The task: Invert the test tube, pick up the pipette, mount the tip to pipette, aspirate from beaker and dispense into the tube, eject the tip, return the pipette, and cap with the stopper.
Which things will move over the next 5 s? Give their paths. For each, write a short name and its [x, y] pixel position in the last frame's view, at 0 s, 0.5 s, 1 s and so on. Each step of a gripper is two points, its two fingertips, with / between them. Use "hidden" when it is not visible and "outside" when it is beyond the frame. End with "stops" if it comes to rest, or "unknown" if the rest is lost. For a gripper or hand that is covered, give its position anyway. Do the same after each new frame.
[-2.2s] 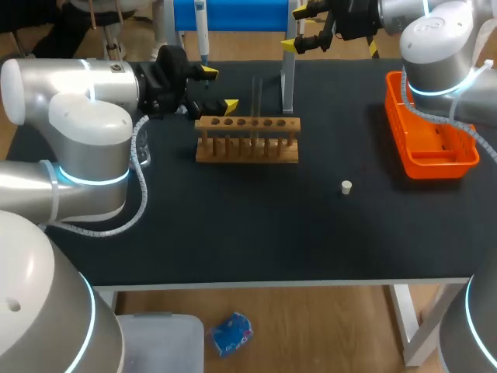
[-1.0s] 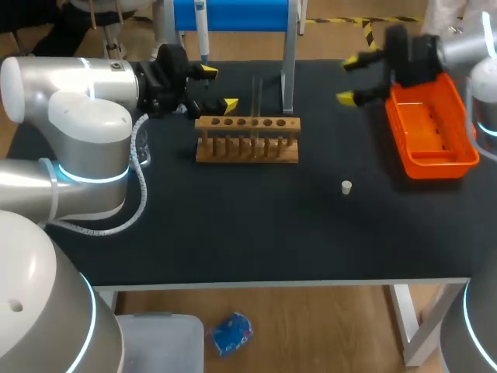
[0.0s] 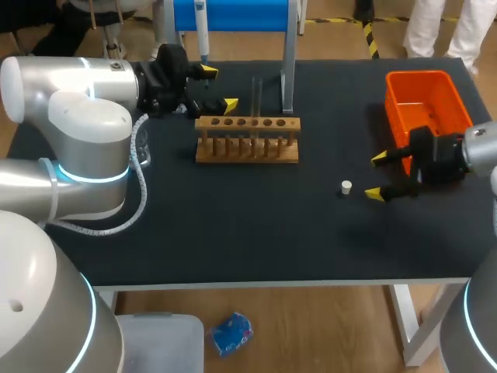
small white stopper: [346, 187] [346, 187] [346, 187] [346, 187] [346, 187] [346, 187] [346, 187] [345, 187] [344, 178] [340, 131] [315, 81]
robot's right gripper: [366, 193]/[371, 165] [346, 196]/[351, 169] [342, 198]/[347, 171] [340, 202]/[345, 175] [339, 198]/[344, 178] [341, 194]/[344, 181] [340, 193]/[343, 180] [339, 190]/[341, 184] [339, 184]/[341, 179] [334, 132]/[336, 127] [313, 79]/[315, 73]

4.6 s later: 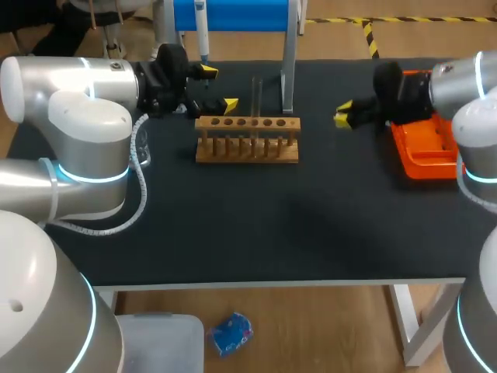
small white stopper: [339, 120] [309, 71] [285, 69] [266, 68] [259, 68] [259, 68] [256, 69] [258, 74] [259, 77] [259, 74] [258, 72]
robot's right gripper: [333, 121]/[335, 115] [304, 71]/[305, 65] [276, 68]/[276, 62] [259, 70]/[259, 64] [254, 69]/[254, 64] [254, 70]/[254, 64] [251, 70]/[250, 65] [253, 76]/[253, 70] [254, 79]/[254, 74] [254, 76]/[253, 70] [252, 74]/[251, 69]

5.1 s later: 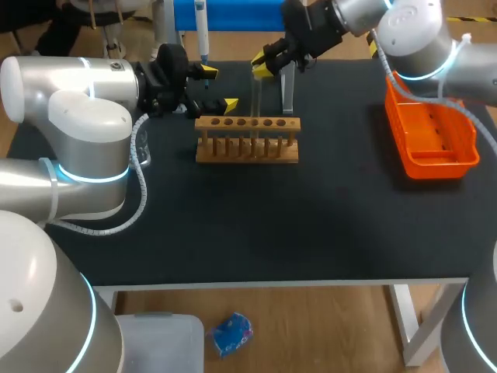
robot's right gripper: [252, 74]/[251, 69] [252, 78]/[252, 73] [252, 76]/[251, 71] [252, 79]/[252, 74] [253, 83]/[252, 78] [254, 87]/[252, 74] [257, 80]/[254, 55] [257, 74]/[255, 60] [252, 64]/[252, 64] [248, 71]/[248, 70] [247, 74]/[247, 74]

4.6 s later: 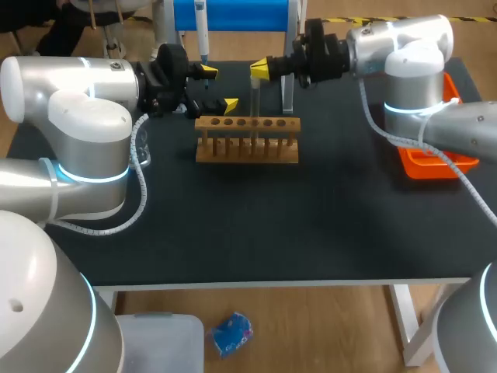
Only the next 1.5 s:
robot's right gripper: [248, 71]/[248, 71] [247, 75]/[247, 74] [248, 74]/[248, 74] [253, 64]/[252, 60]

